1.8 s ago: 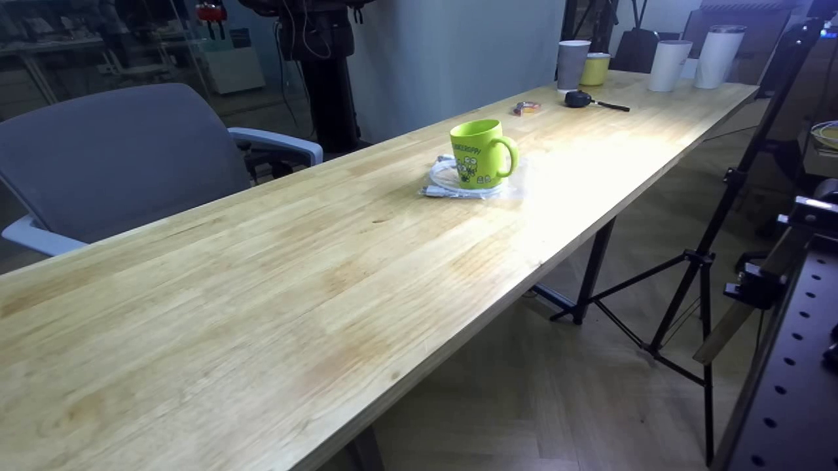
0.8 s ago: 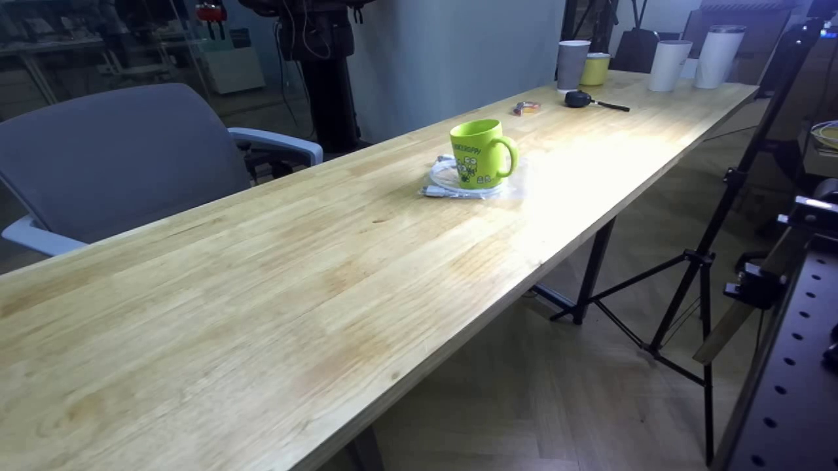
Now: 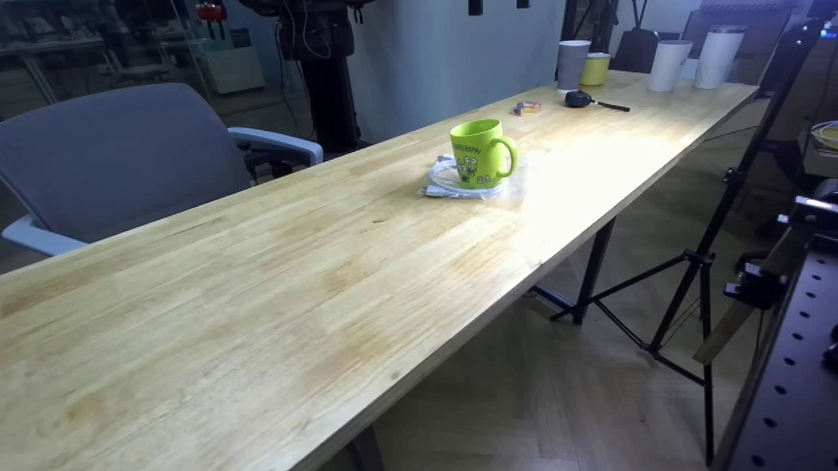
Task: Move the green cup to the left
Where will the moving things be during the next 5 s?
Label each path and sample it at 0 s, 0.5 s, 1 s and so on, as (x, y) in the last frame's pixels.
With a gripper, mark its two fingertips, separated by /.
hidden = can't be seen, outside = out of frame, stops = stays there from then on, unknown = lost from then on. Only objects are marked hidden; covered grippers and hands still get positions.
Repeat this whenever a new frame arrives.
black two-finger gripper: (475, 14)/(522, 7) (457, 29)/(505, 18) (440, 43)/(487, 30) (440, 60)/(486, 45) (444, 80)/(490, 63) (445, 85)/(491, 68) (445, 93)/(490, 76) (440, 122)/(483, 103) (440, 141)/(481, 121) (444, 156)/(483, 135) (455, 164)/(480, 148)

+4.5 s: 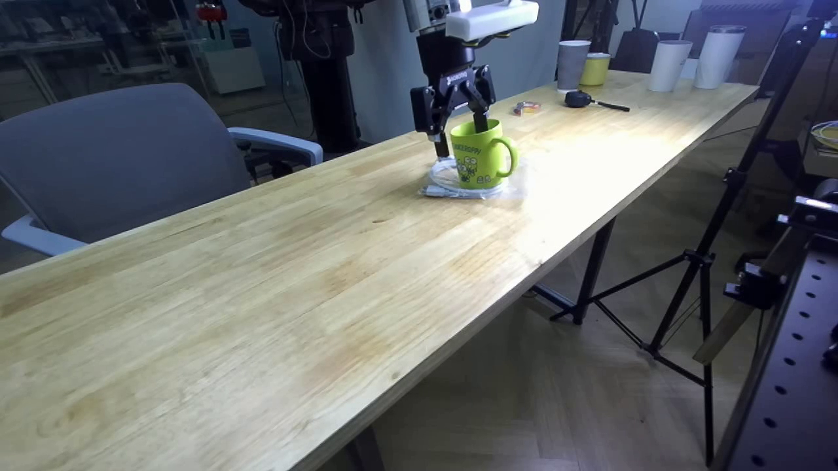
green mug: (482, 154) (482, 154) (485, 156) (485, 154) (475, 140) (446, 136) (416, 145) (395, 161) (383, 176) stops
black two-finger gripper: (444, 157)/(483, 136) (456, 164)/(479, 148) (462, 162)/(475, 152) (464, 156)/(469, 151) (453, 141)/(459, 137) (425, 138)/(431, 134) (394, 148)/(400, 143) (372, 165)/(379, 160) (359, 181)/(368, 174) (357, 183)/(375, 171) (355, 185)/(381, 168)

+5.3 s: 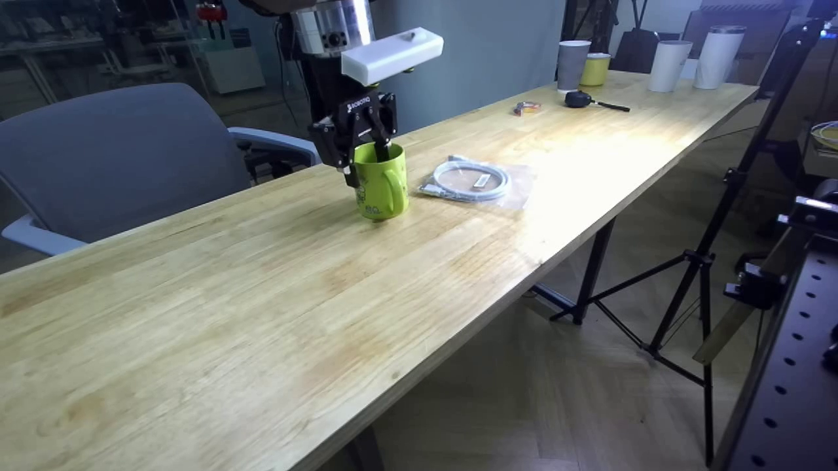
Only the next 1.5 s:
black two-finger gripper: (354, 186)/(385, 166) (351, 162)/(388, 141) (349, 138)/(392, 115) (347, 122)/(394, 98)

